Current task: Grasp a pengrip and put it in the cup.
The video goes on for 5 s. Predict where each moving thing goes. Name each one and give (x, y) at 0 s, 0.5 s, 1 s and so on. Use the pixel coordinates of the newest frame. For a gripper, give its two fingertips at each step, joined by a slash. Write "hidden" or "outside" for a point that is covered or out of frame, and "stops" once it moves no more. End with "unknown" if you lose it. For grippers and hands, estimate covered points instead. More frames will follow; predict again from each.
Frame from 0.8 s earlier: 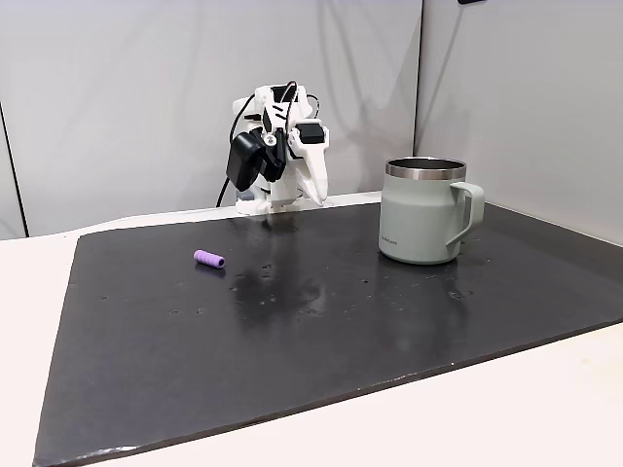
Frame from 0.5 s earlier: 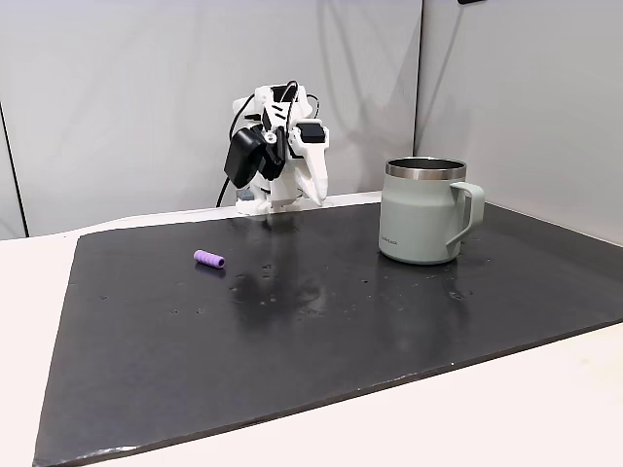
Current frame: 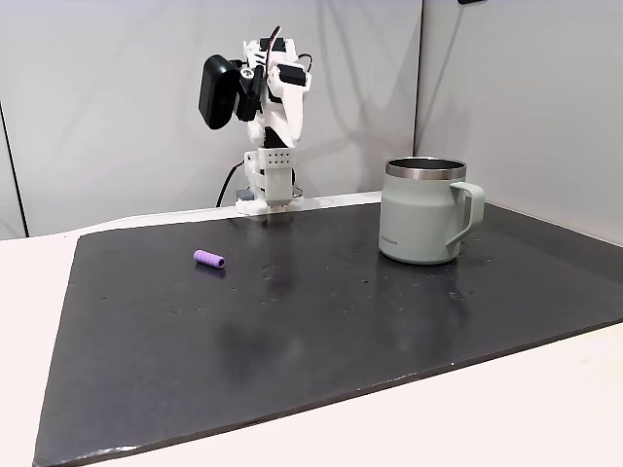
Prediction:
purple pen grip: (209, 259) (209, 259) (209, 259) (209, 259) (209, 259) (209, 259) (212, 257) (213, 238) (266, 204) (354, 165) (424, 134)
white robot gripper: (296, 144)/(293, 147) (265, 155)/(266, 155) (234, 167)/(239, 163) (223, 196)/(228, 188) (217, 230)/(222, 218) (211, 264)/(215, 247) (212, 267)/(215, 255) (213, 246)/(215, 239) (267, 210)/(265, 205) (360, 169)/(349, 166) (433, 136)/(417, 135)

